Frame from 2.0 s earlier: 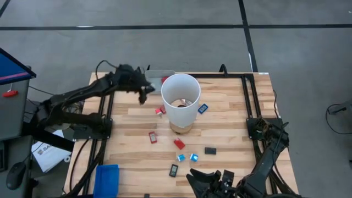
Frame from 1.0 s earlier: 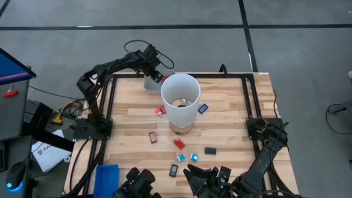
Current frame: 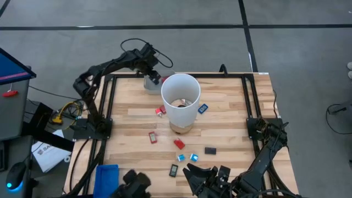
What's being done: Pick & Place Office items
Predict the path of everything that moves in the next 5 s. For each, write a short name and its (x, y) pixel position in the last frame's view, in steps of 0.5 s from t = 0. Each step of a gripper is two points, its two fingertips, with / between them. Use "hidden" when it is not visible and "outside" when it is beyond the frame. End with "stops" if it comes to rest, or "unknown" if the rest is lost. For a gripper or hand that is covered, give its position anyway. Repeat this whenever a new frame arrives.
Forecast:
pink and white charger plug: (159, 112) (159, 112) (159, 112) (159, 112) hidden (159, 112) (159, 112) (159, 112) (158, 112) hidden (149, 102)
robot's left gripper: (152, 73)/(156, 77) (133, 98)/(136, 103) (142, 120)/(138, 130) (156, 110)/(149, 117) (157, 106)/(154, 112) (157, 115)/(153, 121) (159, 111)/(154, 117) (162, 111)/(157, 116) (159, 111)/(156, 116) (154, 112)/(153, 117) (150, 94)/(152, 99)
robot's right gripper: (184, 169)/(187, 165) (184, 169)/(187, 165) (184, 170)/(188, 165) (186, 174)/(190, 169) (187, 175)/(191, 170) (184, 170)/(188, 165) stops

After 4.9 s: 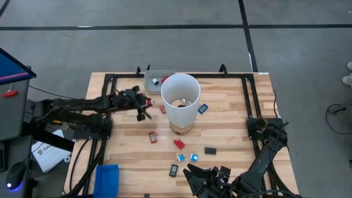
pink and white charger plug: (149, 102) hidden hidden hidden hidden hidden (159, 88) stops
red rectangular eraser: (163, 109) (163, 109) (163, 109) (163, 109) (163, 109) (163, 109) (163, 109) (163, 109) (163, 109) (160, 109) (151, 115)
robot's left gripper: (151, 99)/(152, 104) (152, 79)/(155, 81) (156, 79)/(159, 80) (153, 76)/(157, 77) (152, 74)/(156, 78) (153, 103)/(153, 103) (159, 106)/(159, 106) (163, 107)/(163, 107) (163, 107)/(163, 107) (158, 111)/(158, 111) (146, 116)/(146, 116)

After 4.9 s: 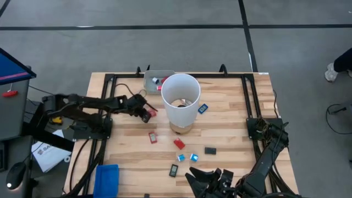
red rectangular eraser: (151, 113) (148, 119) (149, 119) (150, 119) hidden hidden hidden (143, 85) (150, 77) (156, 76) (156, 78)
robot's left gripper: (147, 114)/(147, 114) (145, 121)/(145, 122) (142, 115)/(148, 122) (141, 116)/(150, 122) (142, 117)/(151, 123) (144, 118)/(149, 122) (143, 108)/(148, 111) (141, 87)/(146, 88) (150, 78)/(155, 79) (152, 81)/(157, 82) (151, 82)/(157, 83)
robot's right gripper: (186, 174)/(190, 168) (186, 173)/(189, 168) (184, 170)/(188, 165) (184, 171)/(188, 166) (184, 171)/(188, 166) (184, 170)/(188, 166) (184, 170)/(188, 165) (184, 169)/(187, 164) (182, 166)/(186, 162) (181, 164)/(185, 160) (181, 163)/(185, 159)

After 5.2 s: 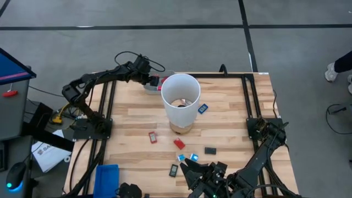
red rectangular eraser: (156, 79) (154, 86) stops
robot's left gripper: (151, 81)/(157, 83) (151, 80)/(157, 82) (143, 88)/(147, 92) (136, 107)/(137, 112) (132, 123)/(131, 128) (129, 132)/(128, 139) (133, 137)/(132, 146) stops
robot's right gripper: (181, 163)/(185, 159) (181, 163)/(185, 159) (180, 163)/(185, 159) (185, 183)/(189, 175) (180, 188)/(183, 181) (196, 171)/(198, 167) (195, 167)/(202, 158) (192, 164)/(198, 154) (192, 164)/(198, 155) (191, 161)/(196, 154) (193, 163)/(196, 157)

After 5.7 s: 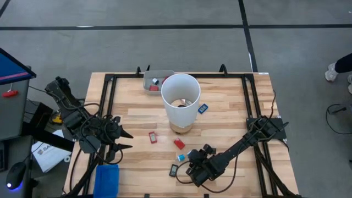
blue and white charger plug: (191, 154) (191, 157) (188, 174) (169, 186) (157, 180) (150, 174) (147, 173) (146, 172) (144, 164) (135, 129) (141, 92)
robot's left gripper: (133, 138)/(133, 146) (133, 138)/(132, 147) (132, 140)/(131, 149) (146, 159)/(142, 168) (147, 166)/(141, 179) (148, 165)/(142, 178) (151, 164)/(145, 176) (149, 167)/(146, 174) (145, 159)/(142, 166) (135, 123)/(135, 131) (139, 91)/(142, 95)
robot's right gripper: (190, 159)/(194, 154) (191, 161)/(195, 158) (187, 180)/(190, 176) (167, 192)/(170, 187) (155, 183)/(157, 178) (149, 178)/(151, 173) (147, 176)/(149, 171) (146, 175)/(148, 170) (144, 174)/(147, 166) (153, 188)/(157, 182) (170, 192)/(174, 187)

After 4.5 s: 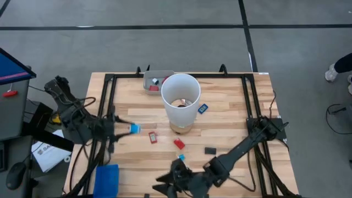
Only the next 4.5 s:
blue and white charger plug: (135, 129) (141, 92) (150, 77) (159, 76) (159, 78) (160, 84) stops
robot's left gripper: (135, 123)/(135, 131) (139, 91)/(142, 95) (149, 77)/(151, 80) (157, 77)/(160, 79) (156, 79)/(159, 81) (156, 79)/(160, 82) (148, 84)/(151, 88) (131, 117)/(130, 122) (134, 126)/(132, 132) (137, 127)/(135, 134)
robot's right gripper: (153, 188)/(157, 182) (170, 192)/(174, 187) (172, 193)/(176, 188) (175, 196)/(179, 192) (176, 197)/(180, 193) (176, 196)/(180, 193) (178, 188)/(182, 183) (181, 183)/(182, 174) (182, 165)/(181, 158) (182, 161)/(182, 155)

